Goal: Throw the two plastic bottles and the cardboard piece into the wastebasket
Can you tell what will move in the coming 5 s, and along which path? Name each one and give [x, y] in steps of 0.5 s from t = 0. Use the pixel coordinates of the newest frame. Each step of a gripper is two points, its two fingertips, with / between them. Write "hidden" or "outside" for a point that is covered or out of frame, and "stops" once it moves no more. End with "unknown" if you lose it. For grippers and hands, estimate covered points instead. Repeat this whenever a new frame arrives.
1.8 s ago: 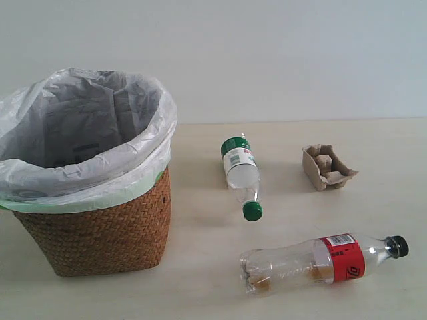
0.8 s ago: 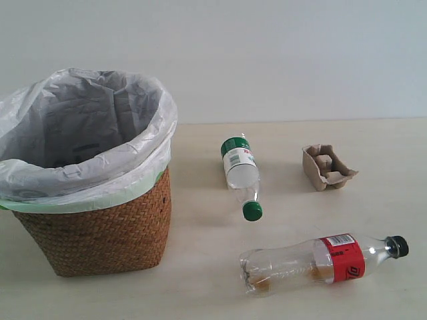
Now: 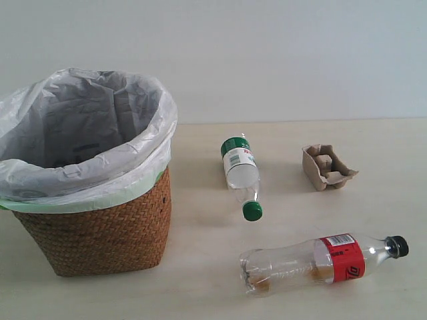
brown cardboard piece: [328, 167] [328, 167] [328, 167] [328, 167] [328, 167] [328, 167] [334, 164] [368, 123] [381, 41] [219, 35] hidden
robot's right gripper: outside [393, 53]/outside [309, 124]/[375, 119] [303, 154]/[357, 141] [308, 171]/[355, 155] [303, 170]/[346, 152] [319, 176]/[332, 171] [344, 129]/[361, 122] [408, 45]/outside outside [203, 99]/[269, 89]

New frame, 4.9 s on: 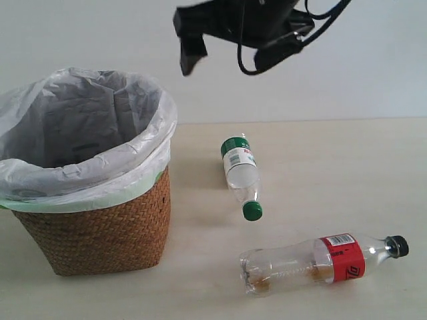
green-capped plastic bottle: [242, 173] [242, 173] [244, 173] [249, 158] [272, 110] [337, 37] [280, 67] [92, 148] [79, 158] [83, 159] [83, 159]
robot's right gripper: [182, 68]/[250, 65] [224, 168]/[281, 149] [221, 186]/[271, 171] [235, 187]/[262, 178] [254, 131]/[284, 119] [342, 41]/[383, 17] [211, 50]/[249, 50] [148, 33]/[219, 45] [250, 113]/[292, 96] [298, 175]/[349, 162] [330, 229]/[390, 248]

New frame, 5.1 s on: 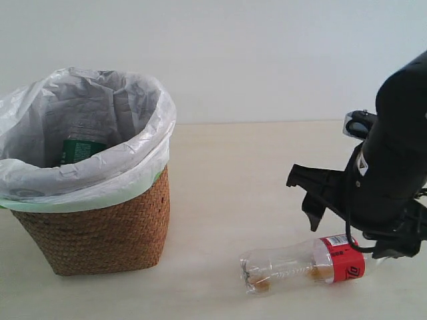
red-labelled plastic bottle: [320, 263] [320, 263] [320, 263] [320, 263] [319, 265] [320, 254] [353, 186] [386, 118] [329, 108] [172, 152] [52, 188]
robot's right gripper: [319, 227]/[375, 251] [323, 214]/[384, 240] [302, 207]/[373, 246] [314, 229]/[389, 265] [305, 236]/[373, 275] [289, 243]/[351, 279] [303, 238]/[341, 253] [349, 131]/[397, 132] [344, 112]/[393, 111] outside/[184, 32] [127, 6]/[154, 23]

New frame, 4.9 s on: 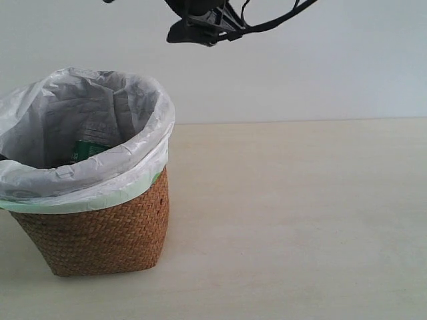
robot's right gripper: outside/[165, 37] [200, 32]/[201, 32] [360, 71]/[361, 71] outside outside outside outside outside outside outside outside

